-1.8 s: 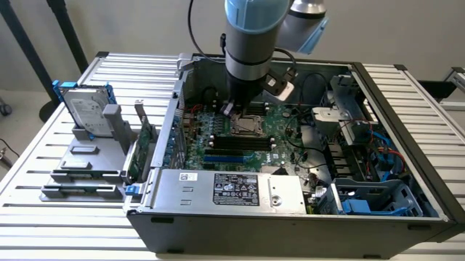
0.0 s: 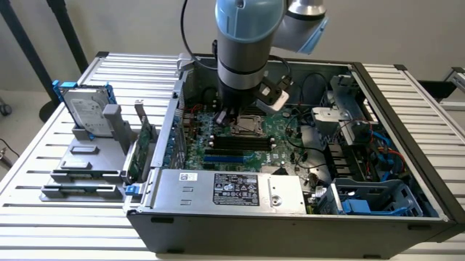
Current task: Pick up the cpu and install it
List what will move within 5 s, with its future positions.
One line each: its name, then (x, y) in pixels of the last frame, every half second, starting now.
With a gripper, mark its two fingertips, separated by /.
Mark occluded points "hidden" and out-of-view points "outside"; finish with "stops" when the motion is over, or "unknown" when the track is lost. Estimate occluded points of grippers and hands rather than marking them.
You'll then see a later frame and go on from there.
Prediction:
gripper: (235, 123)/(236, 123) (234, 125)/(234, 124) (233, 126)/(233, 125) (231, 127)/(231, 127) (229, 129)/(229, 129) (229, 131)/(229, 130) (229, 132)/(229, 132) stops

